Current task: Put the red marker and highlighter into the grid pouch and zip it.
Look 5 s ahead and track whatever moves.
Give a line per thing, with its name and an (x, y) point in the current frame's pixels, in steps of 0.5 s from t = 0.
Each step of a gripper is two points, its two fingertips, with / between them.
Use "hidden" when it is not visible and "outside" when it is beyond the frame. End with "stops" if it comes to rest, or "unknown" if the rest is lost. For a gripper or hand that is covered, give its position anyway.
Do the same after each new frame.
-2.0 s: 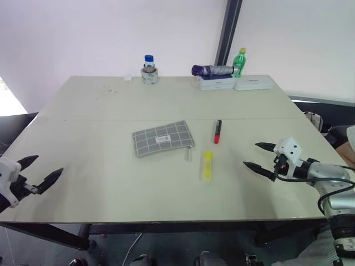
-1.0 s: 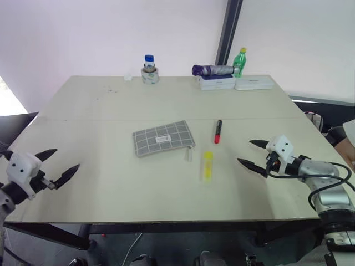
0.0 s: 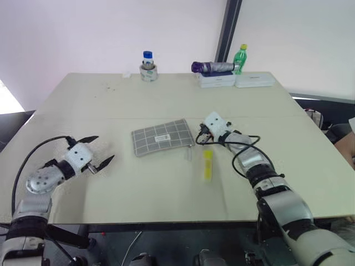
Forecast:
grey grid pouch: (163, 139) (163, 139) (163, 137) (155, 138) (154, 138) (155, 131) (151, 126) (153, 128) (155, 130) (158, 130) (168, 132)
left gripper: (99, 136)/(115, 155) (125, 134)/(132, 154) (131, 131)/(138, 152) (135, 130)/(140, 152) (138, 143)/(139, 153) (138, 138)/(139, 141) (132, 133)/(134, 135) (134, 135)/(135, 137) (136, 137)/(137, 139) (139, 139)/(139, 141) (151, 143)/(152, 145)
right gripper: (202, 127)/(199, 134) (196, 135)/(193, 141) (193, 136)/(190, 142) (185, 138)/(182, 144) (185, 138)/(182, 144) (190, 132)/(186, 139) (206, 118)/(191, 127) (198, 121)/(183, 128) (185, 132)/(174, 137) (183, 131)/(179, 134) (169, 139)/(168, 142)

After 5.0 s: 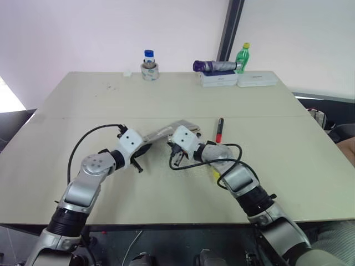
grey grid pouch: (168, 132) (167, 129) (166, 127) (163, 128) (164, 129) (166, 130) (166, 131) (166, 132) (170, 135) (174, 138) (177, 137)
yellow highlighter: (214, 167) (214, 167) (214, 167) (216, 167) (217, 167) (216, 167) (210, 161) (198, 145) (191, 145) (184, 145) (178, 144)
left gripper: (151, 143)/(152, 145) (149, 140)/(150, 141) (147, 137)/(148, 138) (143, 138)/(143, 140) (144, 140)/(144, 141) (145, 140)/(145, 141) (145, 140)/(146, 142) (145, 141)/(146, 143) (151, 144)/(152, 146) (156, 146)/(157, 149) (159, 146)/(161, 149)
right gripper: (169, 139)/(168, 142) (178, 135)/(175, 143) (188, 132)/(182, 143) (211, 145)/(202, 154) (222, 162)/(208, 170) (217, 165)/(207, 174) (215, 164)/(210, 169) (205, 148)/(200, 154) (196, 145)/(192, 151) (186, 141)/(185, 148) (178, 138)/(178, 145)

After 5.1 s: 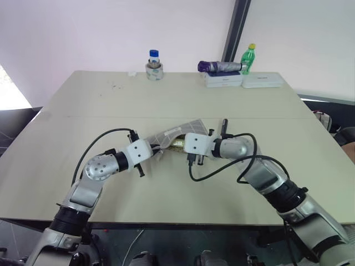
grey grid pouch: (177, 136) (175, 139) (172, 136) (166, 132) (167, 133) (169, 133) (171, 133) (173, 135) (176, 136) (178, 136) (180, 136)
red and black marker: (223, 131) (223, 131) (223, 131) (223, 131) (215, 134) (202, 138) (189, 142) (182, 143) (176, 141) (177, 139) (179, 136)
left gripper: (160, 145)/(161, 149) (160, 145)/(161, 149) (149, 138)/(150, 141) (144, 138)/(146, 140) (145, 138)/(147, 141) (147, 138)/(149, 140) (149, 137)/(150, 140) (152, 138)/(153, 141) (154, 139)/(155, 142) (155, 137)/(156, 140) (156, 136)/(157, 138)
right gripper: (177, 138)/(176, 145) (185, 135)/(180, 154) (206, 111)/(194, 121) (222, 122)/(213, 130) (214, 131)/(209, 135) (205, 136)/(202, 141) (197, 142)/(195, 147) (184, 140)/(183, 146) (173, 135)/(172, 142) (181, 127)/(177, 142) (189, 119)/(182, 142)

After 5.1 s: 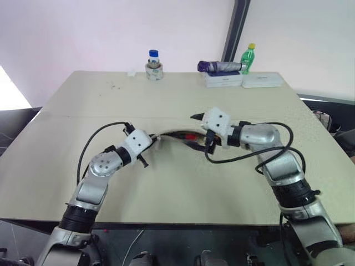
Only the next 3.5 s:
grey grid pouch: (181, 136) (184, 133) (187, 140) (185, 141) (181, 141) (177, 141) (173, 142) (169, 146)
left gripper: (156, 135)/(157, 138) (160, 135)/(161, 138) (164, 138)/(165, 141) (162, 141)/(163, 144) (160, 143)/(161, 146) (158, 146)/(159, 149) (148, 140)/(155, 151) (139, 136)/(154, 156)
right gripper: (190, 117)/(183, 142) (181, 151)/(169, 168) (174, 147)/(160, 160) (179, 148)/(168, 157) (187, 151)/(181, 156) (195, 153)/(194, 155) (211, 151)/(205, 155) (225, 146)/(212, 157)

